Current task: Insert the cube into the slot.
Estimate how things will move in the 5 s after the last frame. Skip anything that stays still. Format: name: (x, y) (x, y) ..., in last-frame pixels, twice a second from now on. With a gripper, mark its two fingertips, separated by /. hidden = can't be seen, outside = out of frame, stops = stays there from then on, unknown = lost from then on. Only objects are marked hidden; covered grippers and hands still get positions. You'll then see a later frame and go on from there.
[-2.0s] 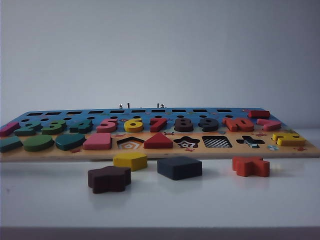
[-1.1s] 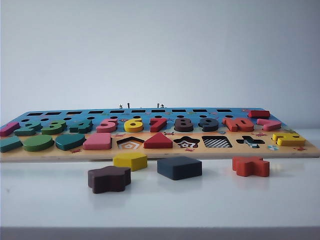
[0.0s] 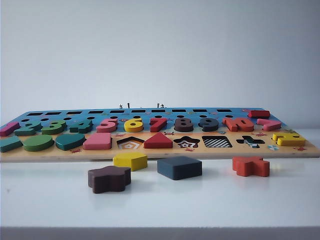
robot's right gripper: outside outside (317, 15)/(318, 15) (274, 28)/(282, 34) (249, 51)/(279, 74) (207, 92)/(244, 98) (166, 107)/(210, 121) (152, 151)/(201, 155) (152, 161)/(200, 161) (151, 164)/(200, 166) (149, 163)/(198, 165)

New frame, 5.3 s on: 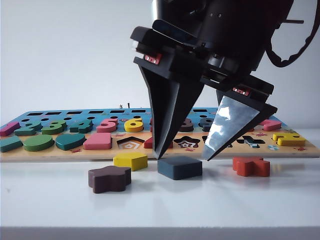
dark blue square block: (179, 167) (180, 167) (182, 167) (183, 167) (183, 161) (170, 115) (186, 101) (206, 98) (214, 100) (216, 110) (216, 126)
robot's right gripper: (151, 165)/(201, 166) (147, 165)/(198, 168) (152, 174)/(195, 174) (158, 175)/(192, 175) (164, 175)/(187, 175) (151, 123)/(171, 124) (165, 103)/(176, 101) (204, 111)/(205, 102) (210, 110)/(208, 100) (211, 121)/(209, 111) (213, 139)/(209, 127)

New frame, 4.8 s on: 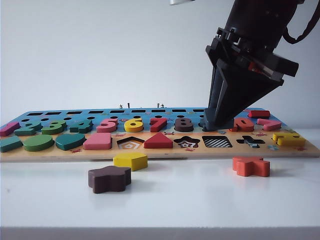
dark blue square block: (219, 119) (216, 128) (217, 130) (217, 133) stops
robot's right gripper: (215, 131)/(211, 120) (214, 145)/(210, 133) (214, 144)/(210, 132) (215, 147)/(211, 135) (215, 148)/(211, 136) (213, 145)/(209, 133) (217, 151)/(214, 138) (218, 154)/(214, 137) (216, 147)/(214, 130) (214, 141)/(214, 125) (214, 142)/(214, 126)

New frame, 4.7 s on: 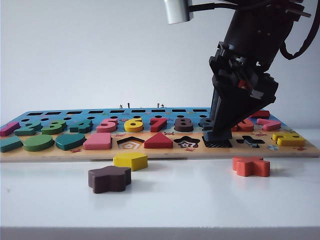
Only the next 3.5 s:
robot's right gripper: (214, 141)/(214, 126) (215, 150)/(214, 134) (214, 148)/(214, 133) (208, 123)/(212, 111) (204, 63)/(222, 63) (242, 54)/(266, 60) (307, 60)/outside outside

